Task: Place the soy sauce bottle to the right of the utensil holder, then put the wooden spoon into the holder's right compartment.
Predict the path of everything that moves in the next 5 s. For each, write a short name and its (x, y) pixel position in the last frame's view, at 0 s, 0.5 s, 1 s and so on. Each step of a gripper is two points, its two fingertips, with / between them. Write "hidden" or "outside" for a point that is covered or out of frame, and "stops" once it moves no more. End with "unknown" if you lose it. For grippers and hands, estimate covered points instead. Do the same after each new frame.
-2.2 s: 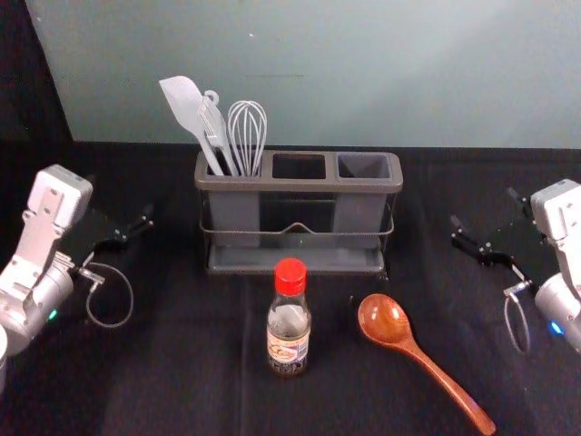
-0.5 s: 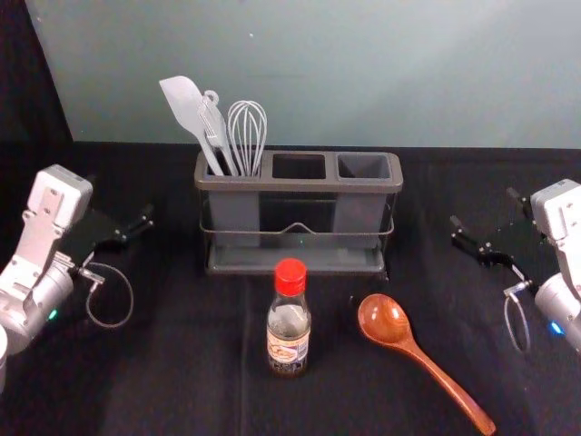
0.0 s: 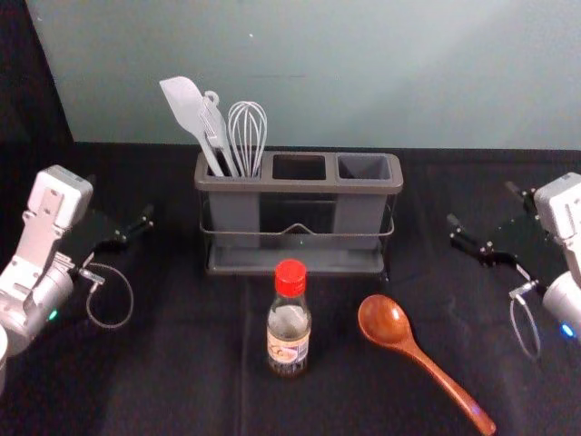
wooden spoon: (423, 361) (423, 361) (423, 361) (423, 361) (423, 361) (423, 361) (422, 361) (422, 355) (423, 323) (424, 291) (421, 233)
robot's right gripper: (452, 220)/(506, 188) (401, 279)/(450, 238) (367, 329)/(409, 287) (362, 336)/(403, 298) (364, 340)/(406, 306) (361, 344)/(402, 311) (357, 342)/(398, 309) (356, 342)/(398, 309) (359, 339)/(394, 311) (358, 294)/(396, 265) (371, 183)/(419, 159)

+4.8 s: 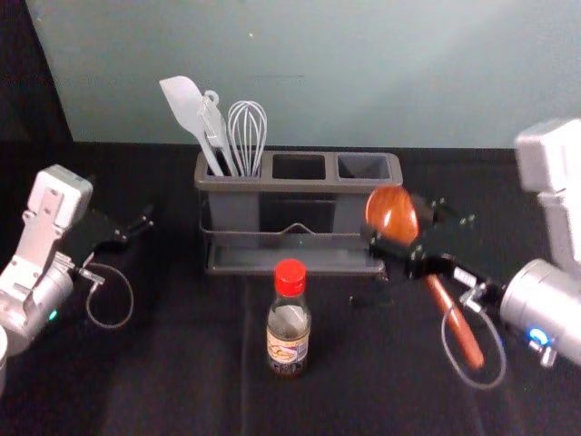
wooden spoon: (424, 272) (412, 178) (384, 103) (359, 73) (354, 74) (353, 91) (355, 117) (356, 139) (359, 149) (359, 149) (353, 167)
robot's right gripper: (364, 236)/(408, 209) (366, 124)/(417, 105) (340, 45)/(397, 26) (315, 21)/(367, 3) (311, 28)/(361, 11) (313, 46)/(360, 30) (319, 71)/(365, 57) (321, 97)/(366, 82) (327, 106)/(372, 92) stops

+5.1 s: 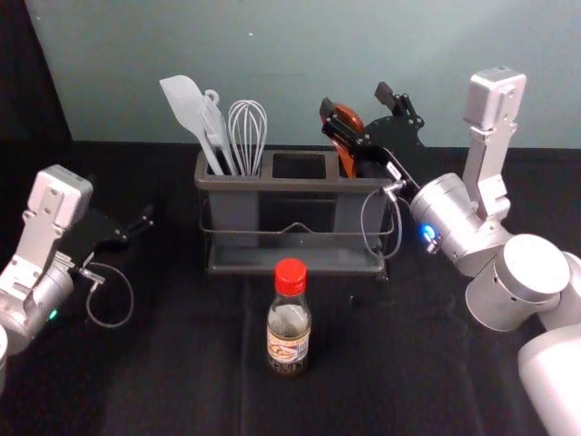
robot's right gripper: (324, 107)/(377, 91) (324, 107)/(377, 91) (324, 107)/(377, 90) (323, 107)/(377, 91) (327, 102)/(381, 85) (333, 96)/(387, 78) (353, 112)/(408, 88) (374, 155)/(421, 126) (369, 206)/(407, 170) (354, 259)/(386, 214) (326, 299)/(355, 244)

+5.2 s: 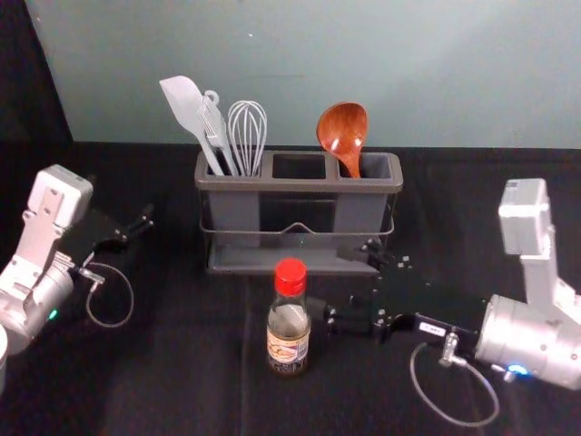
soy sauce bottle with red cap: (289, 319) (289, 319) (289, 319) (289, 319) (289, 318) (294, 311) (344, 292) (413, 271) (446, 243) (443, 219) (429, 211)
robot's right gripper: (309, 308)/(337, 253) (279, 308)/(308, 253) (260, 294)/(290, 239) (254, 298)/(285, 243) (257, 292)/(281, 248) (264, 280)/(276, 259) (306, 253)/(320, 233) (402, 229)/(419, 214) (434, 198)/(453, 186) (437, 170)/(455, 161) (417, 165)/(435, 156)

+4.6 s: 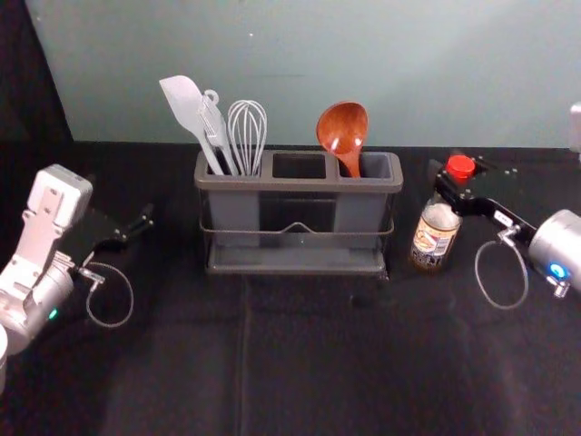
soy sauce bottle with red cap: (441, 214) (426, 210) stops
robot's right gripper: (431, 168)/(449, 159) (414, 164)/(432, 155) (412, 163)/(430, 153) (414, 167)/(433, 158) (416, 168)/(434, 159) (416, 168)/(434, 159) (406, 173)/(444, 154) (403, 175)/(449, 152) (415, 166)/(464, 142) (430, 182)/(483, 152) (457, 230)/(515, 201)

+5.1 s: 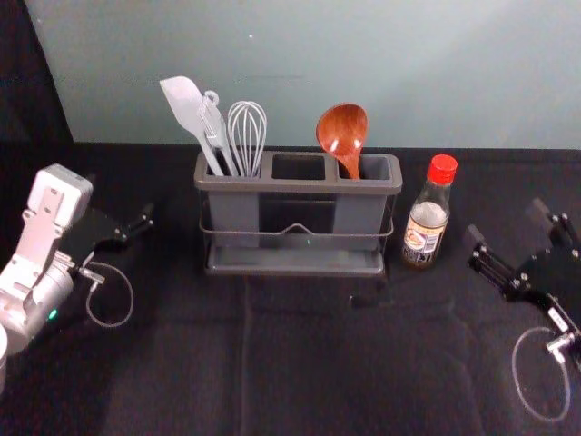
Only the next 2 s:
robot's right gripper: (466, 234)/(527, 207) (473, 241)/(537, 223) (454, 235)/(513, 220) (447, 229)/(505, 213) (448, 228)/(506, 213)

